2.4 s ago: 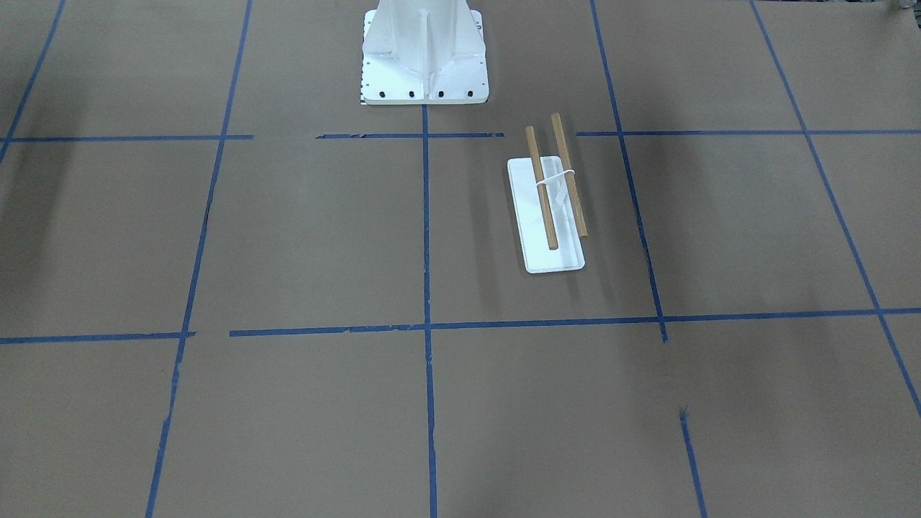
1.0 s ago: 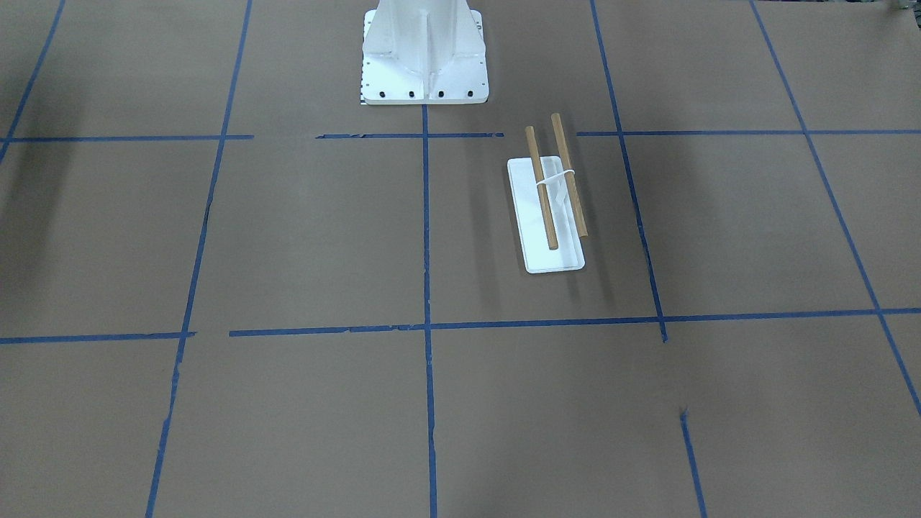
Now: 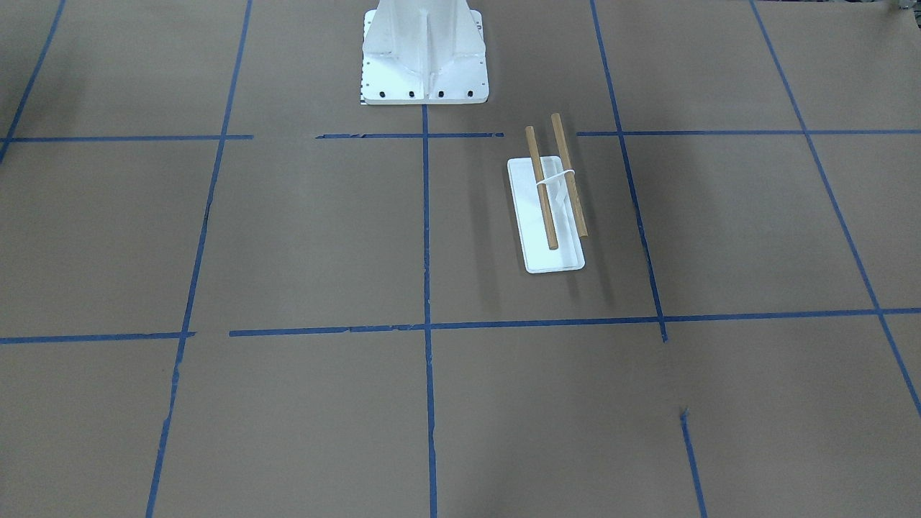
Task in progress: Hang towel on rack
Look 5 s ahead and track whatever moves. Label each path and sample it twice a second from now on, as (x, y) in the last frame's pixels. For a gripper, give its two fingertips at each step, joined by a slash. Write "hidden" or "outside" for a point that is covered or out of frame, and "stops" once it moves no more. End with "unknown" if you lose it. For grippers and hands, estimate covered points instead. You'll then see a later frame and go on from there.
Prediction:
robot's left gripper: outside outside outside outside outside outside outside outside outside (913, 246)/(849, 221) (731, 245)/(693, 241)
robot's right gripper: outside outside outside outside outside outside outside outside outside (225, 236)/(224, 237) (384, 187)/(383, 187)

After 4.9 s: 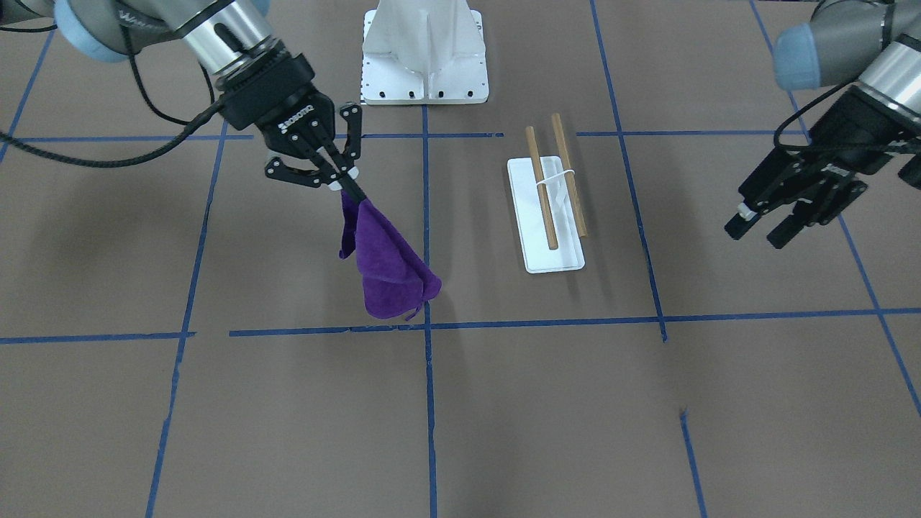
purple towel: (387, 262) (425, 226) (452, 198) (452, 191) (454, 192) (456, 193) (462, 199) (479, 221) (510, 213) (543, 198) (549, 196)
robot's left gripper: (772, 244)/(728, 234) (591, 237)/(566, 249) (505, 216)/(481, 229) (484, 202)/(460, 213) (479, 207)/(473, 209) (481, 205)/(479, 206) (480, 201)/(479, 202) (492, 197)/(491, 197) (550, 183)/(549, 183) (600, 187)/(599, 187) (616, 194)/(615, 193)
robot's right gripper: (361, 198)/(361, 198) (435, 146)/(434, 146) (453, 123)/(452, 123) (462, 113)/(462, 114) (463, 112)/(463, 112) (460, 115)/(460, 115) (454, 121)/(451, 124) (436, 115)/(386, 151) (310, 178)/(246, 205) (176, 212)/(106, 236) (84, 212)/(9, 237)

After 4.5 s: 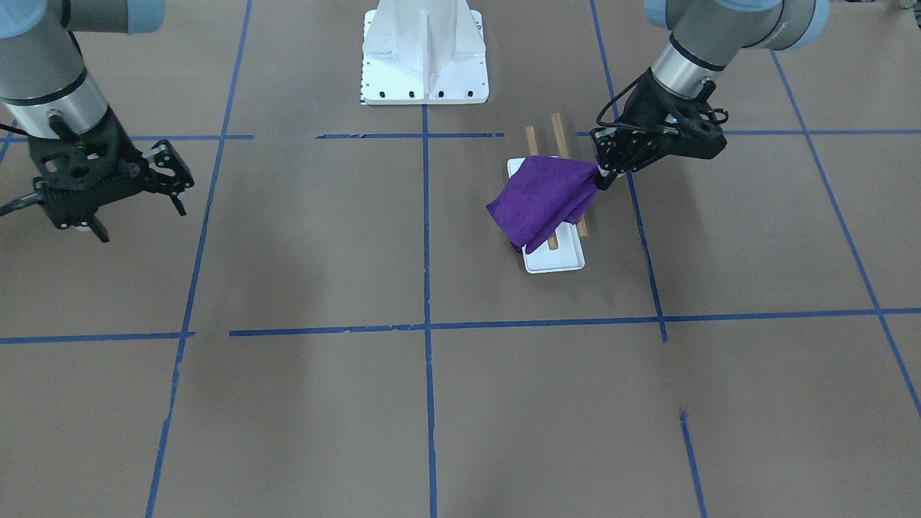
robot's left gripper: (598, 186)/(597, 186) (615, 193)/(614, 193) (632, 206)/(626, 205) (672, 217)/(630, 209) (804, 231)/(748, 220) outside outside outside outside stops
robot's right gripper: (184, 212)/(115, 236) (87, 212)/(13, 237) (51, 207)/outside outside outside outside stops

